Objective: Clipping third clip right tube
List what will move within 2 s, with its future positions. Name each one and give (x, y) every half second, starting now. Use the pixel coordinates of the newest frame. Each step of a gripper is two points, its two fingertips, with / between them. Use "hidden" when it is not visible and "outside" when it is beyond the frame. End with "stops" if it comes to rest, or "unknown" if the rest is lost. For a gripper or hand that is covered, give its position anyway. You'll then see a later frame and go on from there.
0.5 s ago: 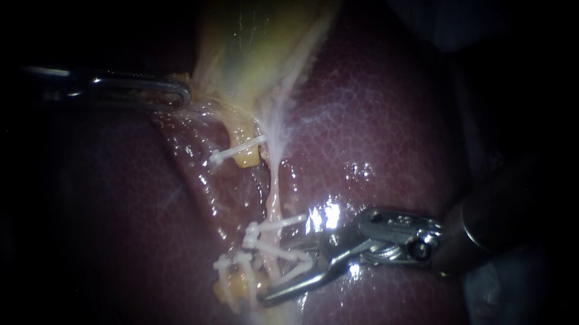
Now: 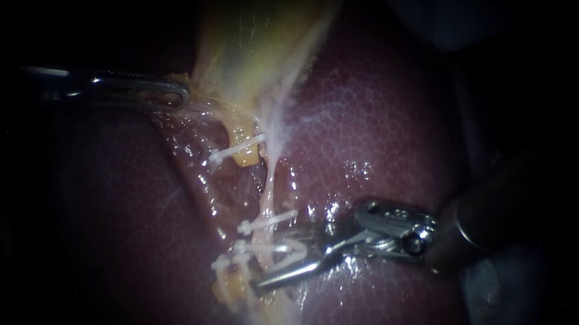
white surgical clip: (274, 252) (275, 199) (271, 164) (273, 155) (275, 146)
right gripper: (252, 287)/(242, 244) (242, 227)/(246, 189) (241, 188)/(242, 156) (240, 172)/(242, 150) (240, 157)/(242, 144)

